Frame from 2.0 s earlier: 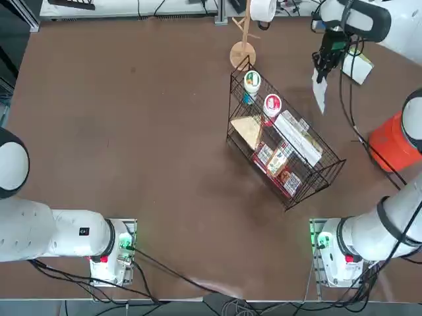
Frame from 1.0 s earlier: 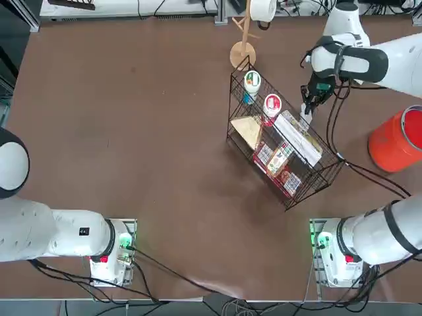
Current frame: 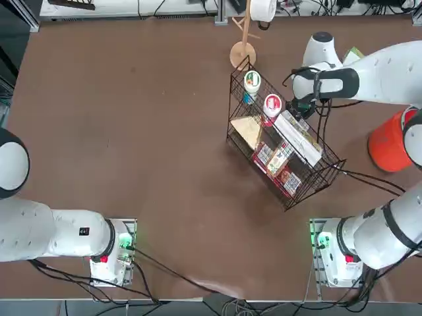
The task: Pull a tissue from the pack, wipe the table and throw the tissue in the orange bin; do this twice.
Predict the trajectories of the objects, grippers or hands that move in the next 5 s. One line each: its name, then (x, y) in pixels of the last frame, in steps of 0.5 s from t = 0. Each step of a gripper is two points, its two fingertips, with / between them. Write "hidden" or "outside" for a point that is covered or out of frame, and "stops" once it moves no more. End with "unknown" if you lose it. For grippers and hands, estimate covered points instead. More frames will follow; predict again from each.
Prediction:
right gripper: (295, 124)/(297, 124) (294, 124)/(297, 124) (298, 126)/(301, 126) (300, 130)/(303, 130) (302, 133)/(305, 133) (301, 132)/(304, 132) (298, 127)/(300, 127) (296, 125)/(298, 125) (299, 127)/(302, 127) (306, 126)/(309, 126) (322, 115)/(324, 115)

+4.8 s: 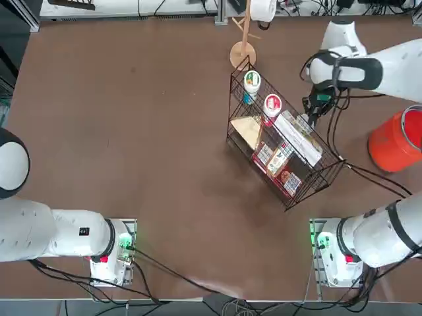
white tissue: (305, 124) (329, 115) (359, 105) (399, 101) (412, 105) (415, 112) (418, 118) (417, 120) (416, 122) (416, 124) hidden
right gripper: (310, 123)/(313, 124) (333, 107)/(336, 107) (368, 93)/(371, 93) (408, 85)/(411, 85) (419, 86)/(421, 86) (420, 90)/(421, 90) (421, 94)/(421, 94) (419, 101)/(421, 102) (419, 106)/(421, 107) (421, 105)/(421, 105) (419, 100)/(421, 100)

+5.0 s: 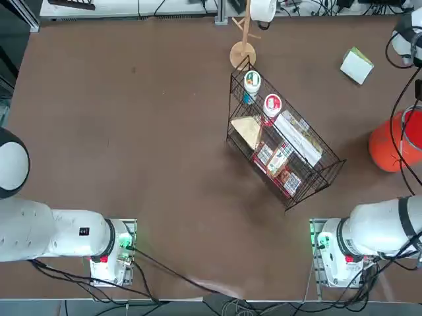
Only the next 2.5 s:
right gripper: (419, 100)/(421, 100) (419, 92)/(421, 92) (409, 70)/(421, 68) (395, 41)/(418, 38) (373, 18)/(399, 16) (366, 14)/(393, 11)

